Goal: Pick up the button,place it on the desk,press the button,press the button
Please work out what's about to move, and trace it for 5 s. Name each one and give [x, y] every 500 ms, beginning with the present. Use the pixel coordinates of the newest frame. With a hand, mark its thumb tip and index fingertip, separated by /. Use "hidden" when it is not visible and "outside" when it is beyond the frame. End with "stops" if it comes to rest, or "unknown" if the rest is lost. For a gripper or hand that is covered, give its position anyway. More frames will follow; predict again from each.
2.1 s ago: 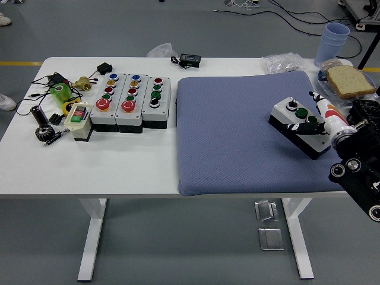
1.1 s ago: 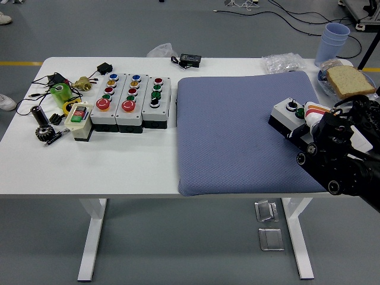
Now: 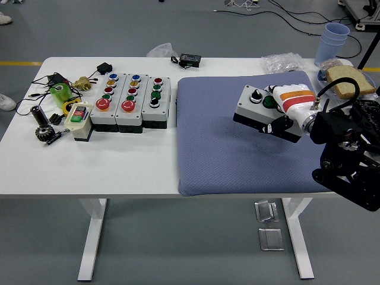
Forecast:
grey four-button control box: [271, 113] [240, 131] [245, 140] [251, 146] [252, 150] stops
white and black robot hand: [260, 131]/[265, 90] [236, 151]/[224, 110] [243, 158]/[229, 119] [246, 163]/[235, 124] [248, 168]/[238, 128] [252, 166]/[241, 123] [258, 161]/[248, 115] [271, 147]/[265, 106] [281, 140]/[275, 117] [285, 143]/[275, 131] [285, 147]/[276, 136]

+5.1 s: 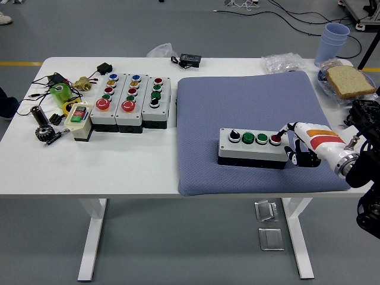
white and black robot hand: [285, 148]/[277, 137] [287, 153]/[278, 138] [282, 151]/[273, 134] [275, 148]/[266, 131] [274, 148]/[265, 132] [277, 131]/[270, 113] [308, 85]/[311, 64] [348, 106]/[354, 88] [350, 112]/[356, 101] stops

